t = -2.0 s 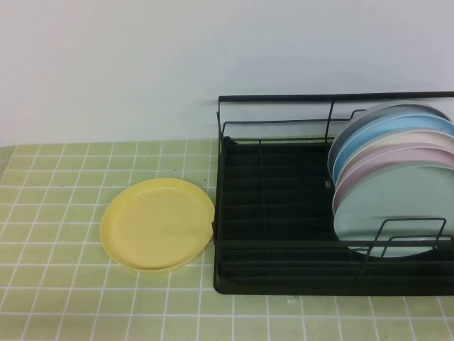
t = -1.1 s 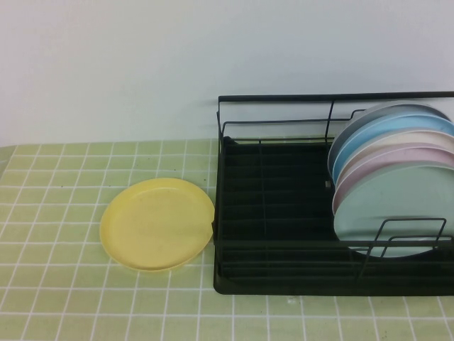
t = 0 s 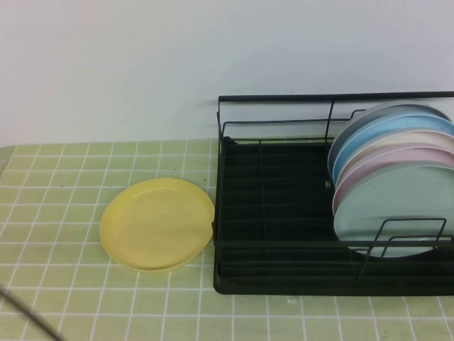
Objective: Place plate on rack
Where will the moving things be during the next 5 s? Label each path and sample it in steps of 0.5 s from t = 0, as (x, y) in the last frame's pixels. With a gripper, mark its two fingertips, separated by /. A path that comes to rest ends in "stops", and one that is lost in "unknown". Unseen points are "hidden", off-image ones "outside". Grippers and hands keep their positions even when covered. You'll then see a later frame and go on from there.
yellow plate: (157, 224) (157, 224) (157, 224) (157, 224) (157, 224) (157, 224) (133, 162) (185, 31) (422, 57) (453, 63) (453, 110)
robot's left gripper: outside (61, 190)/(92, 188) (94, 182)/(117, 179) (98, 192)/(119, 190) (116, 209)/(136, 210) (123, 212)/(124, 212) (98, 138)/(98, 138) outside outside outside outside

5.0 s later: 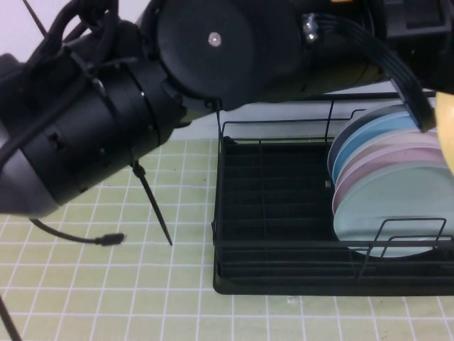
yellow plate: (453, 110) (453, 107) (453, 143) (441, 160) (424, 173) (421, 195) (418, 202) (410, 211) (406, 209) (407, 221) (408, 226)
robot's left gripper: outside outside outside (142, 156)/(142, 156) (130, 187)/(130, 188) (131, 179)/(131, 179) (130, 178)/(130, 178) (128, 179)/(128, 179) (126, 183)/(126, 183) (126, 184)/(126, 184) (117, 193)/(117, 193)
robot's right gripper: outside outside outside outside (439, 139)/(439, 139) (436, 157)/(436, 157) (430, 164)/(430, 160) (424, 167)/(425, 140) (434, 160)/(435, 123) (431, 181)/(431, 141) (414, 192)/(413, 152)

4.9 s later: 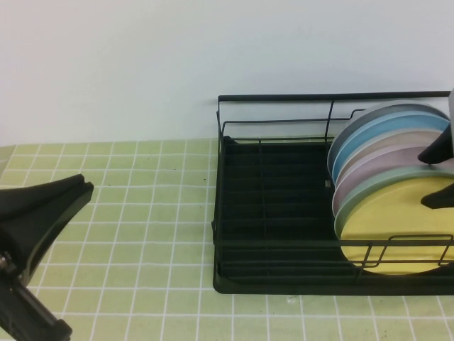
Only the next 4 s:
robot's left gripper: (119, 193)/(119, 193) outside outside outside outside outside stops
robot's right gripper: (423, 198)/(421, 159) (423, 149)/(428, 113) outside outside outside outside outside outside outside

